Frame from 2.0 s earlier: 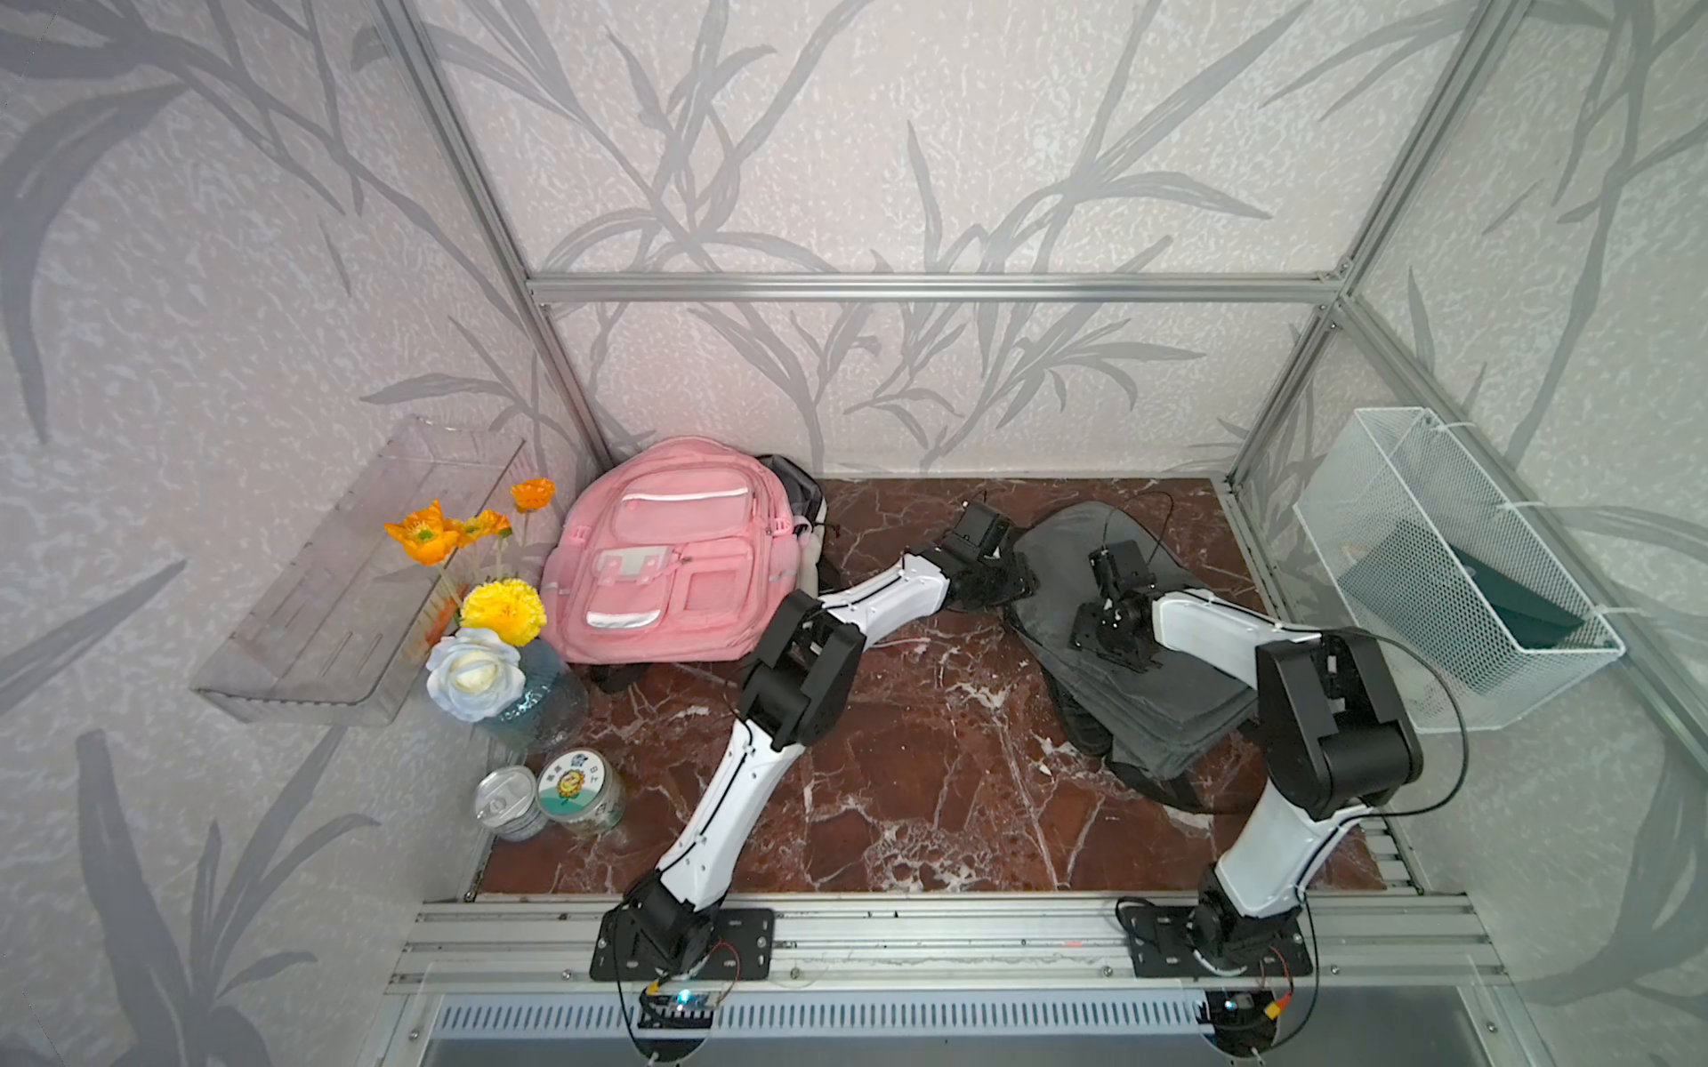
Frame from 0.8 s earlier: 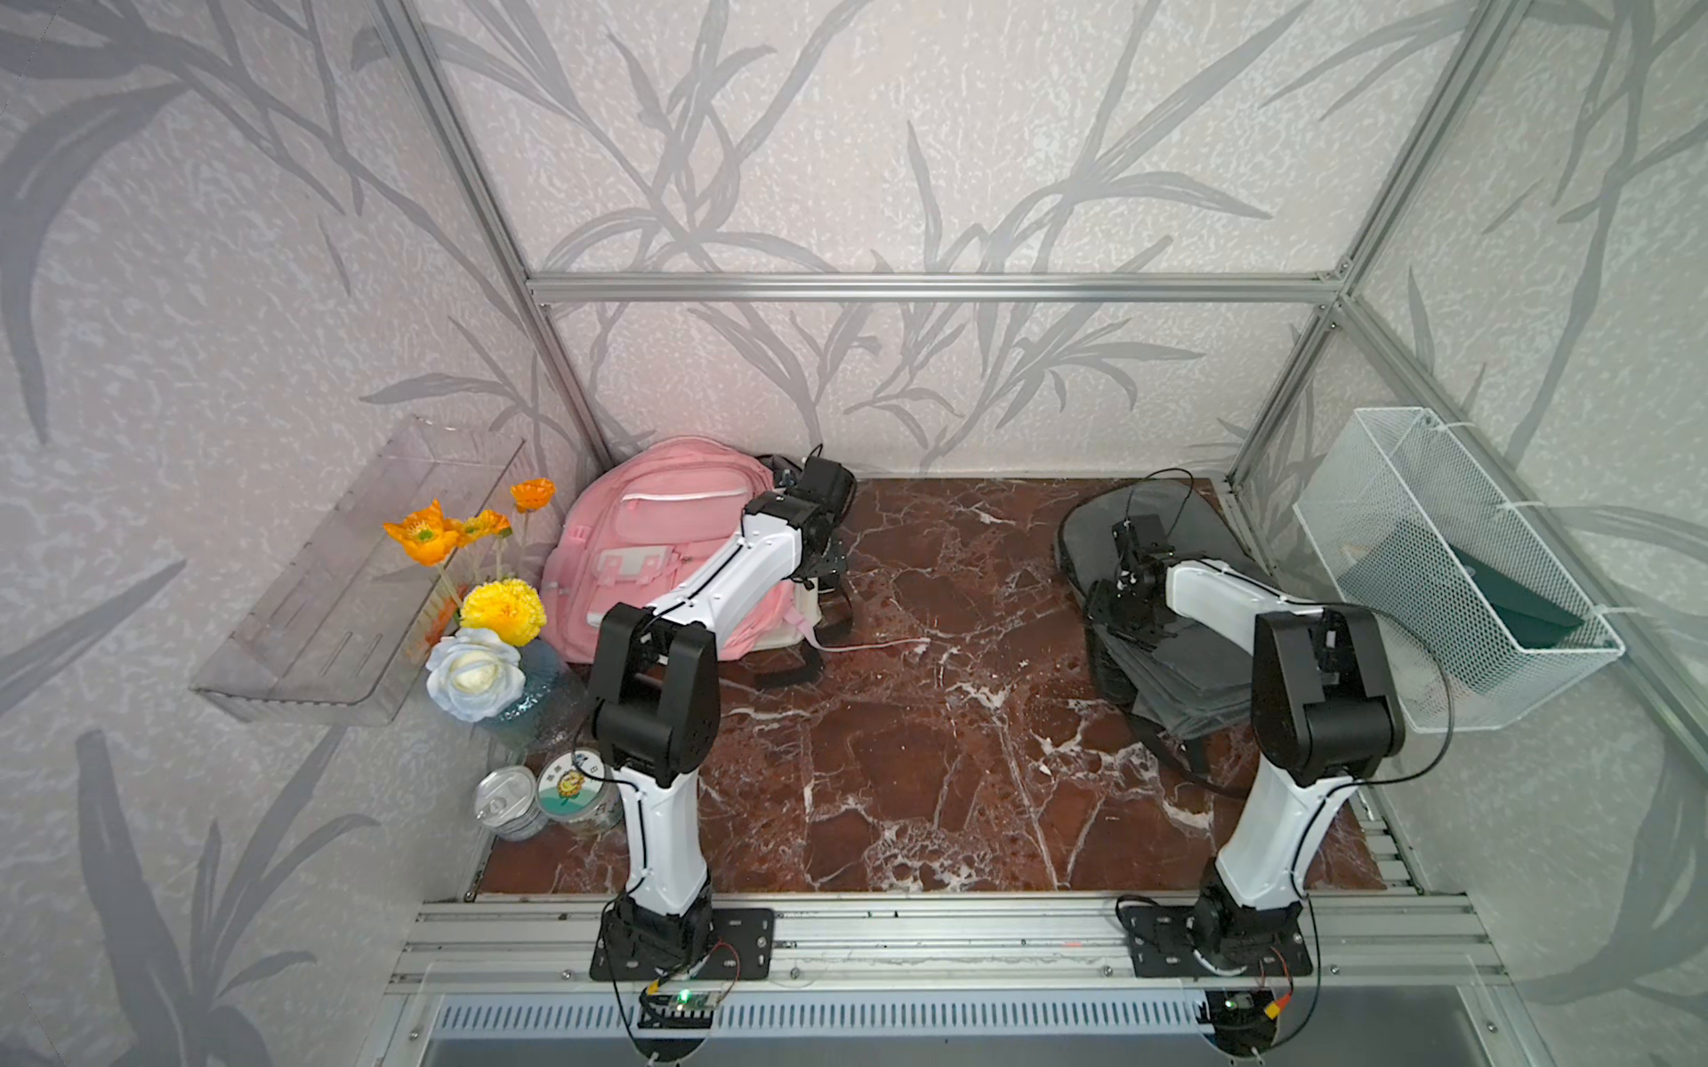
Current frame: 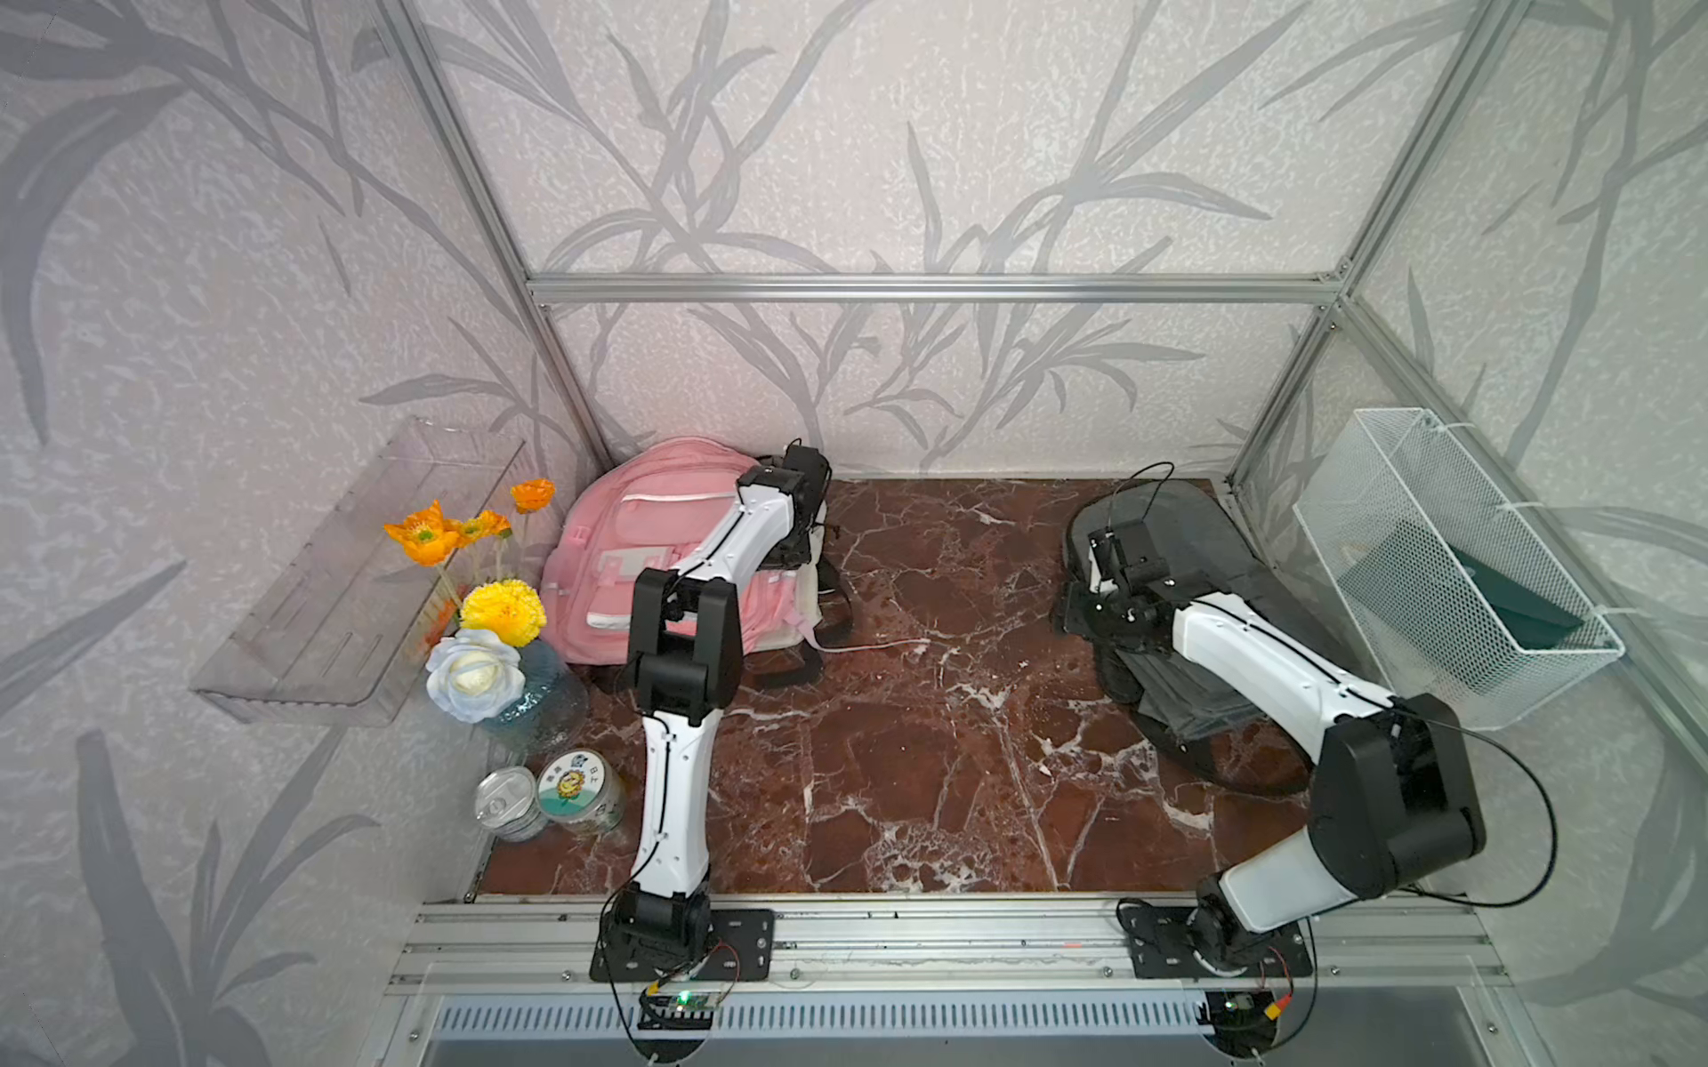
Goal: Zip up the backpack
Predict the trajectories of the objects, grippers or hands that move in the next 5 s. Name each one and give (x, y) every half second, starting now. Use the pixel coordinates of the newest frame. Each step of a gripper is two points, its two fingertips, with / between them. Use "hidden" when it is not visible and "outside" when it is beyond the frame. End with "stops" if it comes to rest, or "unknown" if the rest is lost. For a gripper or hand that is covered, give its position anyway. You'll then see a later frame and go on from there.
pink backpack: (672, 558) (718, 552) (774, 549) (830, 553) (831, 552) (835, 564) (847, 586) (863, 601) (873, 611) stops
beige and gray backpack: (731, 555) (768, 562) (817, 568) (875, 566) (859, 568) (815, 567) (787, 558) (803, 559) stops
robot's left gripper: (753, 564)/(775, 563) (759, 557)/(761, 557) (851, 509)/(852, 509) (862, 493)/(864, 494) (862, 485)/(865, 485) (860, 511)/(862, 511) (922, 560)/(924, 560) (939, 628)/(986, 633) (773, 570)/(825, 553) (785, 592)/(820, 579) (788, 592)/(820, 580)
robot's right gripper: (1048, 614)/(1089, 625) (1042, 625)/(1083, 635) (1037, 624)/(1079, 634) (999, 645)/(1038, 653) (926, 612)/(956, 619) (870, 627)/(897, 634) (1006, 617)/(1037, 632) (1005, 608)/(1039, 619) (932, 611)/(965, 617) (945, 606)/(978, 611) (981, 563)/(1008, 572)

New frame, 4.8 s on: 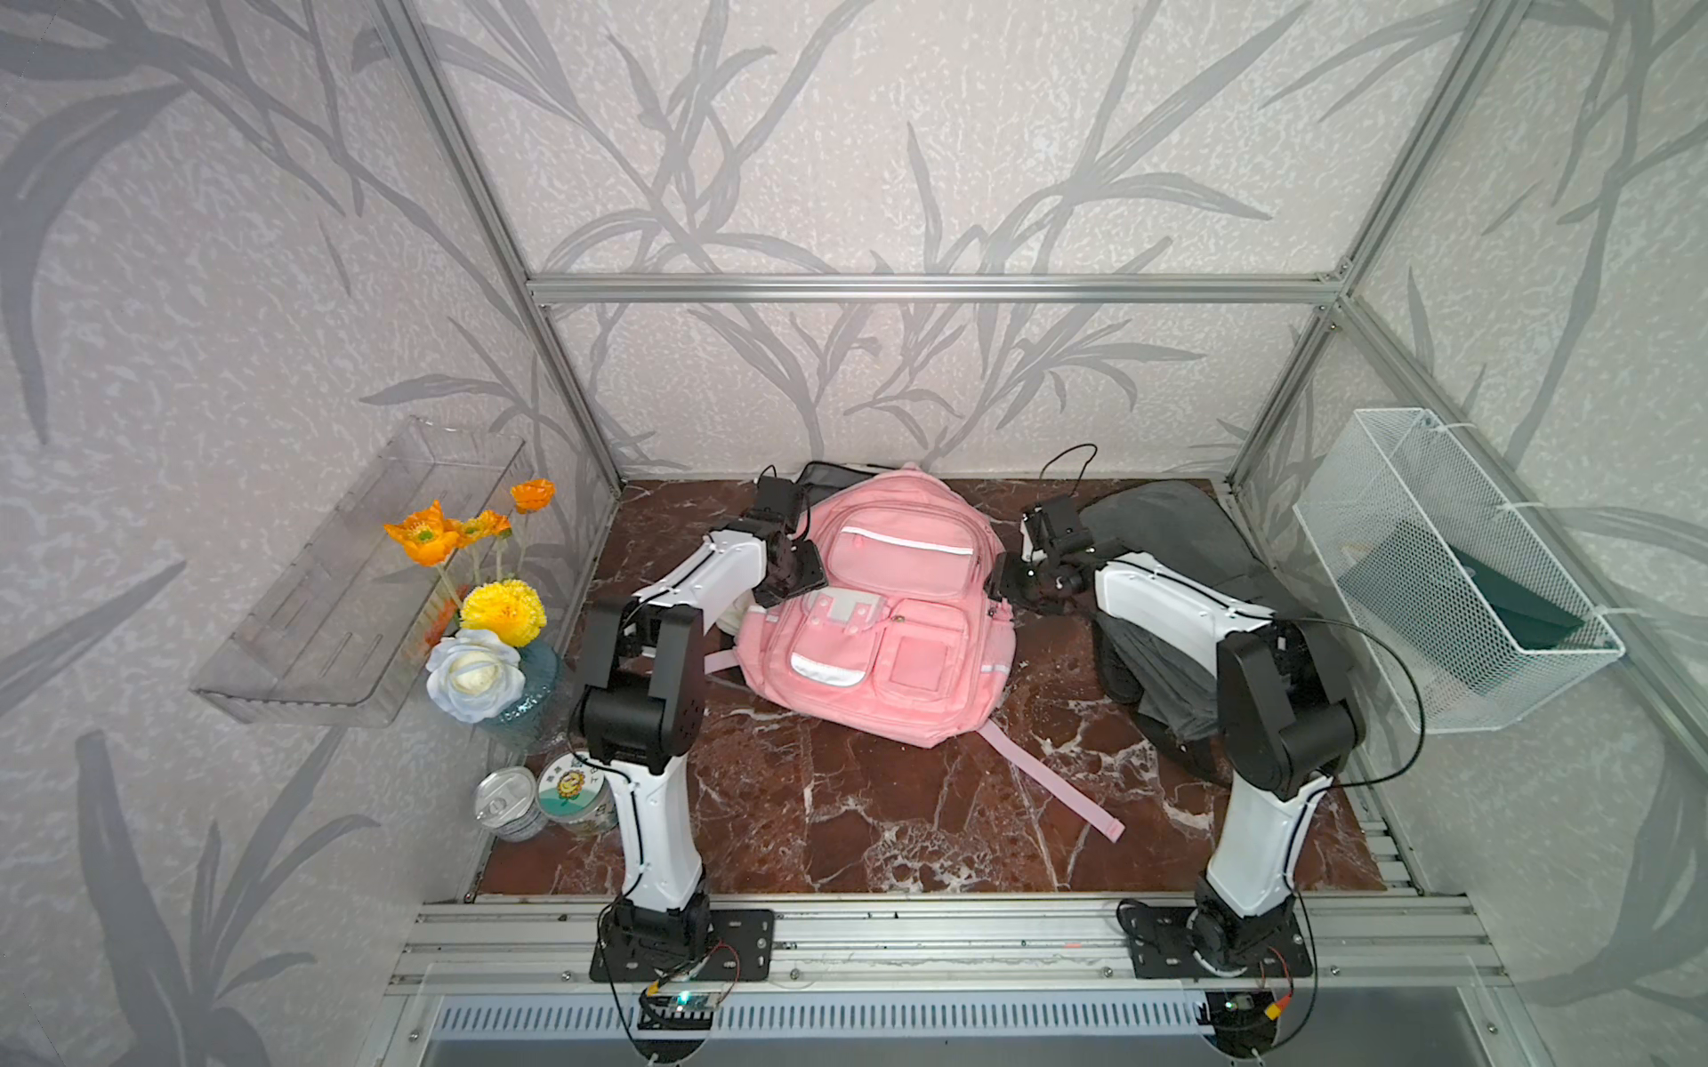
pink backpack: (881, 608) (881, 608) (849, 615) (841, 630) (841, 630) (841, 629) (841, 626) (841, 624) (841, 622) (845, 630) (873, 643)
beige and gray backpack: (814, 560) (814, 560) (808, 555) (827, 555) (827, 555) (827, 554) (824, 552) (822, 550) (820, 550) (832, 553) (859, 560)
robot's left gripper: (788, 592)/(820, 580) (788, 591)/(819, 579) (760, 572)/(790, 560) (811, 571)/(861, 558) (825, 603)/(870, 587) (826, 605)/(871, 590) (827, 603)/(870, 587) (827, 602)/(871, 587) (827, 602)/(870, 587) (819, 595)/(862, 580) (857, 608)/(893, 588)
robot's right gripper: (978, 584)/(1007, 593) (969, 564)/(988, 570) (929, 600)/(943, 604) (932, 625)/(948, 625) (926, 621)/(942, 619) (924, 636)/(944, 631) (925, 627)/(947, 619) (933, 615)/(948, 610) (936, 607)/(938, 607) (950, 616)/(952, 616) (971, 637)/(973, 636)

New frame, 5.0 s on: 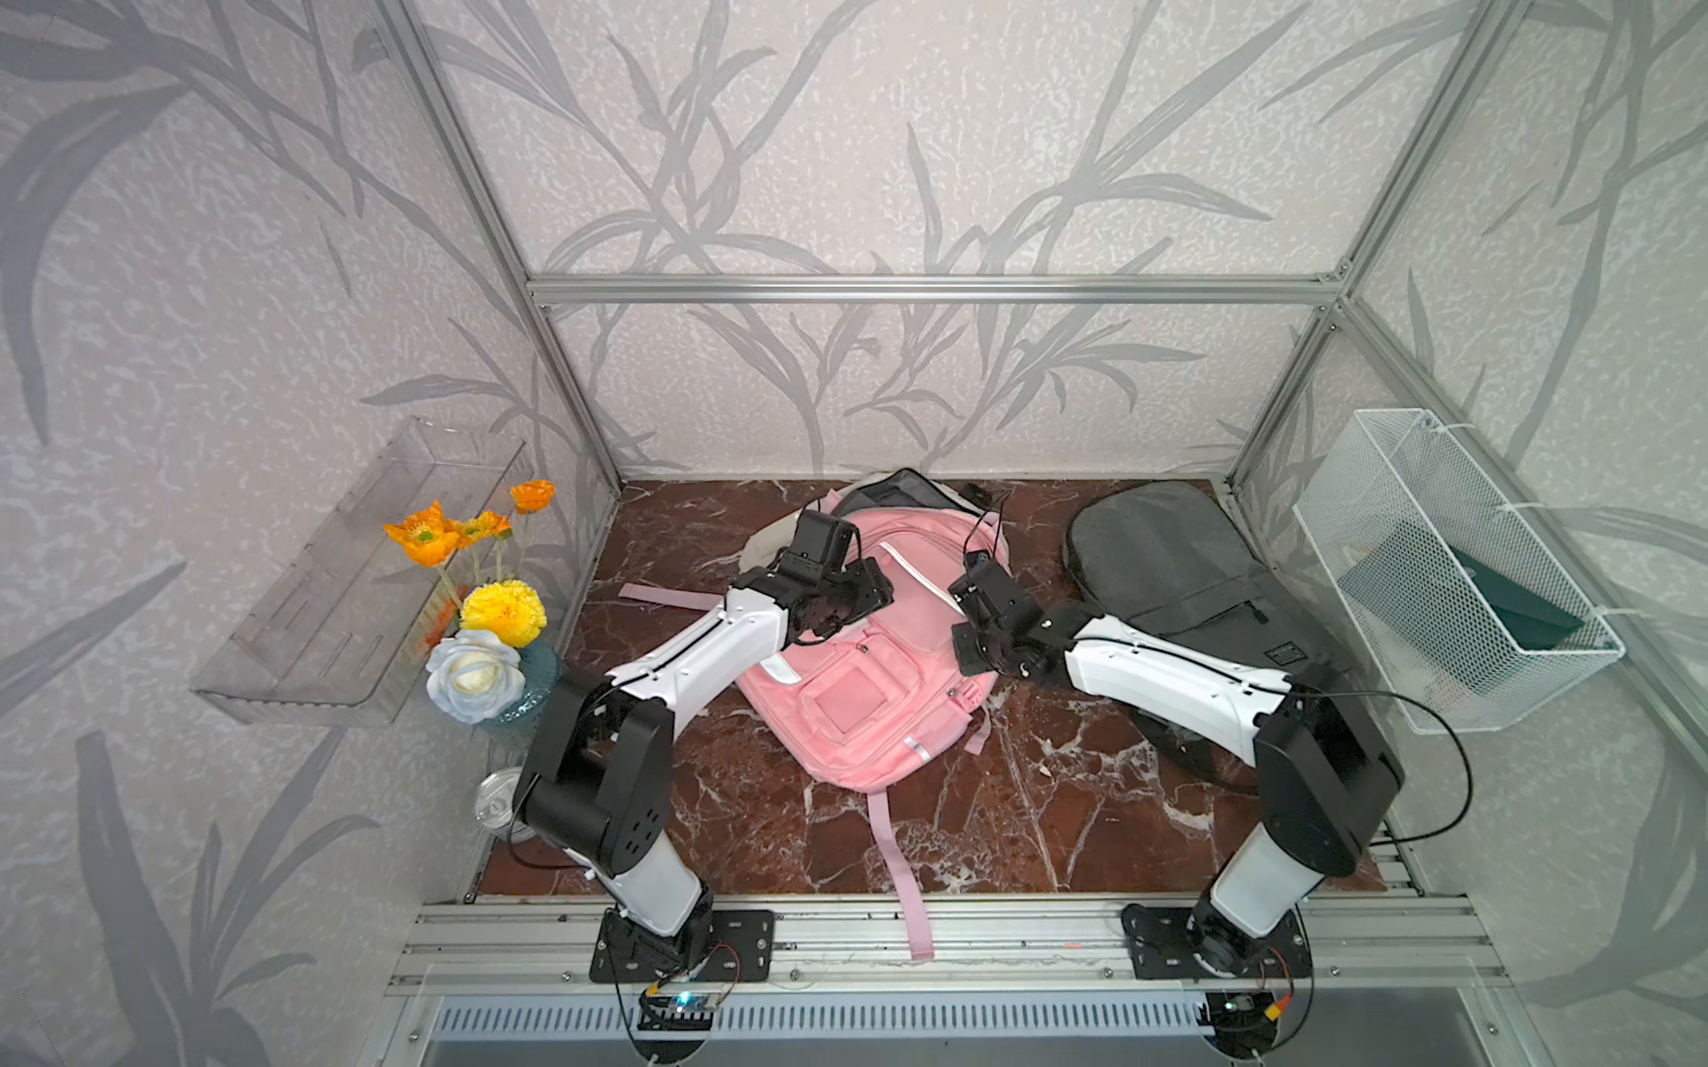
pink backpack: (873, 643) (873, 643) (873, 643) (879, 629) (888, 610) (888, 598) (881, 589) (875, 580) (870, 577) (866, 579) (858, 582)
dark gray backpack: (1198, 608) (1198, 608) (1198, 608) (1199, 609) (1200, 610) (1207, 614) (1217, 619) (1226, 625) stops
beige and gray backpack: (859, 560) (859, 560) (859, 560) (883, 556) (916, 549) (936, 546) (949, 544) (961, 542) stops
robot's left gripper: (852, 608)/(889, 587) (873, 620)/(904, 600) (870, 621)/(905, 596) (884, 605)/(901, 590) (883, 582)/(885, 580) (886, 569)/(887, 568) (891, 534)/(891, 534) (840, 616)/(877, 592) (848, 634)/(876, 610) (852, 637)/(857, 632) (831, 629)/(833, 628)
robot's right gripper: (971, 637)/(973, 636) (970, 638)/(971, 637) (969, 639)/(971, 639) (966, 641)/(967, 641) (959, 635)/(960, 635) (998, 617)/(1000, 617) (948, 631)/(949, 630) (920, 666)/(921, 665) (889, 662)/(890, 661) (889, 665)/(890, 664) (915, 647)/(916, 646)

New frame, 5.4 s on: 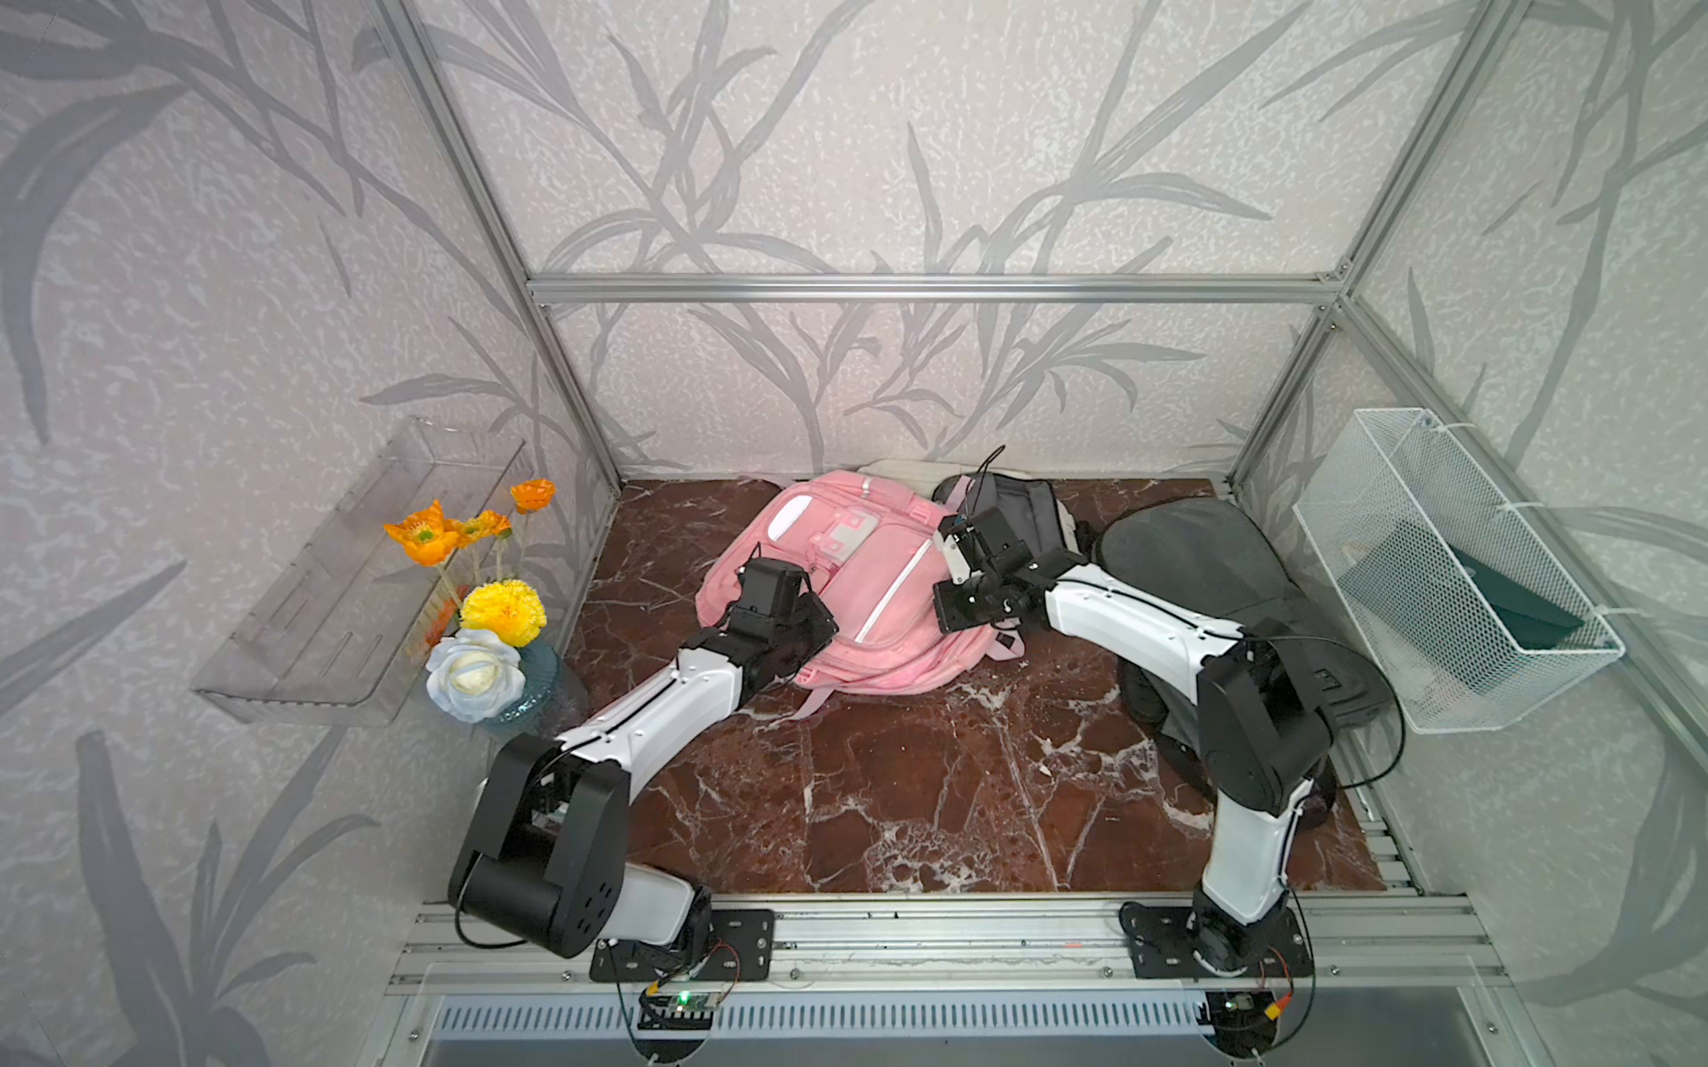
robot's left gripper: (823, 625)/(824, 624) (838, 648)/(866, 625) (844, 669)/(869, 644) (849, 657)/(853, 653) (843, 648)/(847, 645) (854, 654)/(858, 651) (859, 648)/(863, 646) (858, 652)/(862, 651) (863, 657)/(867, 655) (877, 658)/(881, 656) (877, 642)/(880, 640)
robot's right gripper: (938, 605)/(939, 605) (920, 615)/(922, 615) (915, 616)/(916, 615) (933, 620)/(934, 620) (956, 568)/(958, 568) (955, 557)/(956, 556) (926, 532)/(926, 531) (918, 531)/(922, 525) (908, 528)/(909, 528) (953, 505)/(974, 494) (959, 582)/(998, 581)

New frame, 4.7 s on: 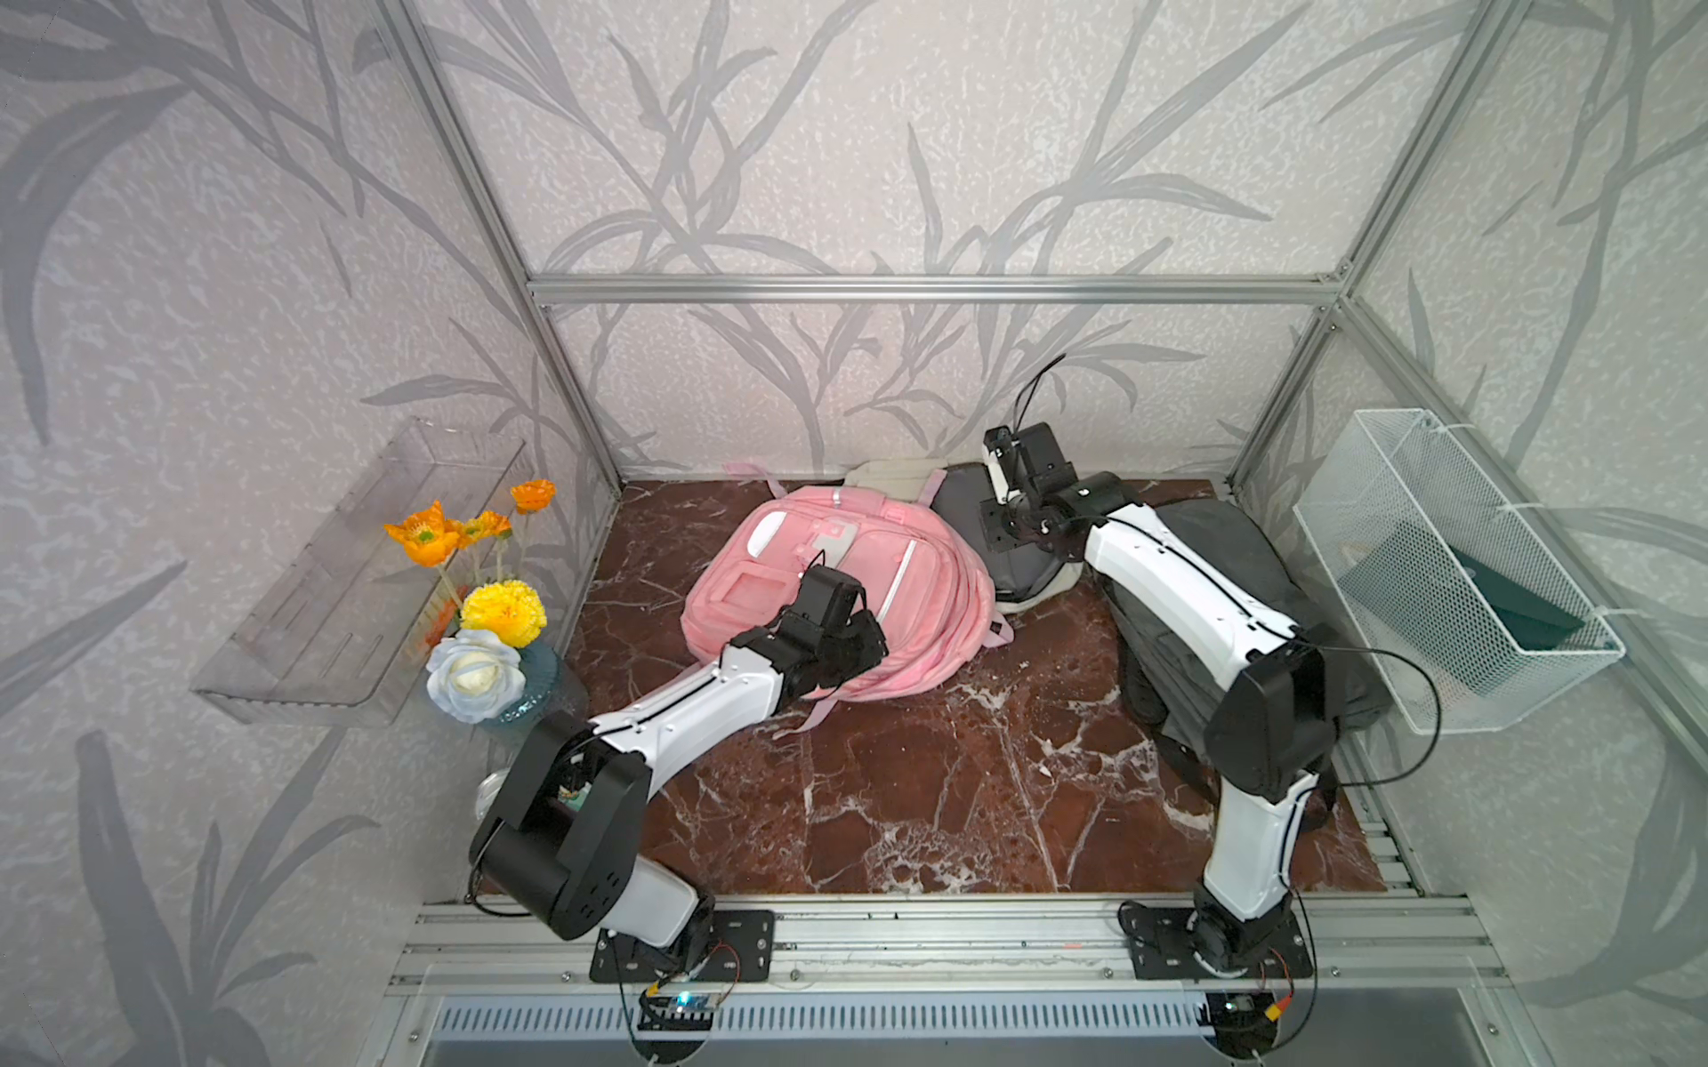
pink backpack: (841, 590) (838, 590) (859, 592) (876, 595) stops
robot's left gripper: (878, 646)/(882, 644) (880, 641)/(883, 640) (929, 616)/(932, 614) (877, 636)/(920, 620) (748, 674)/(792, 646) (757, 678)/(797, 651) (760, 680)/(799, 653) (764, 684)/(803, 656) (773, 680)/(812, 651) (801, 683)/(833, 648) (835, 660)/(840, 654)
robot's right gripper: (978, 519)/(1010, 510) (940, 601)/(975, 602) (982, 556)/(983, 556) (988, 563)/(1015, 559) (864, 669)/(890, 656) (855, 679)/(876, 670) (872, 701)/(891, 694) (871, 696)/(878, 694) (886, 682)/(887, 681) (865, 681)/(866, 680) (861, 684)/(863, 683)

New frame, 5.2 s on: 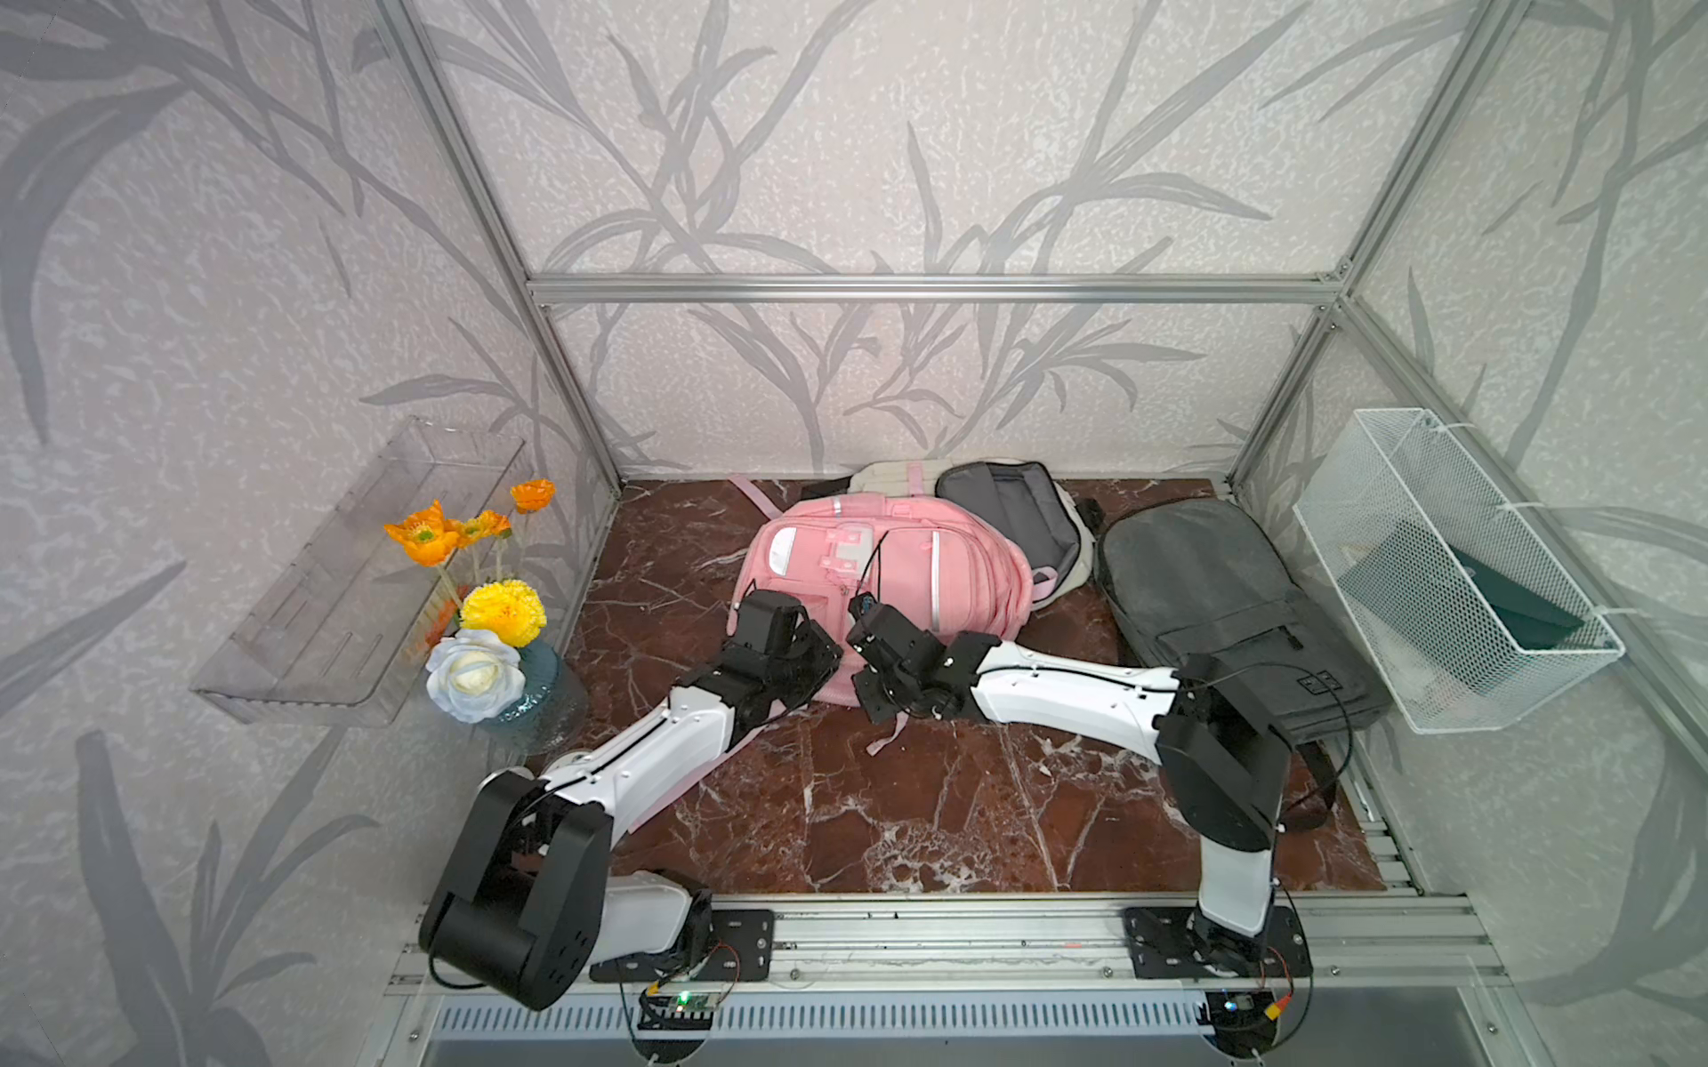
pink backpack: (875, 595) (868, 591) (865, 592) (847, 590) (842, 591) (830, 592) (824, 594) (826, 595) (827, 597) stops
robot's left gripper: (835, 653)/(837, 651) (817, 645)/(818, 643) (796, 656)/(810, 641) (853, 664)/(874, 642) (871, 656)/(882, 644) (857, 638)/(860, 636) (842, 641)/(849, 634) (844, 652)/(860, 632) (849, 643)/(850, 642) (824, 640)/(826, 638) (816, 604)/(852, 592)
robot's right gripper: (865, 683)/(867, 682) (932, 664)/(933, 664) (945, 652)/(946, 652) (911, 650)/(913, 650) (901, 667)/(903, 666) (922, 644)/(924, 643) (920, 638)/(922, 637) (888, 652)/(889, 651) (885, 660)/(887, 659) (935, 612)/(936, 611) (935, 617)/(936, 616)

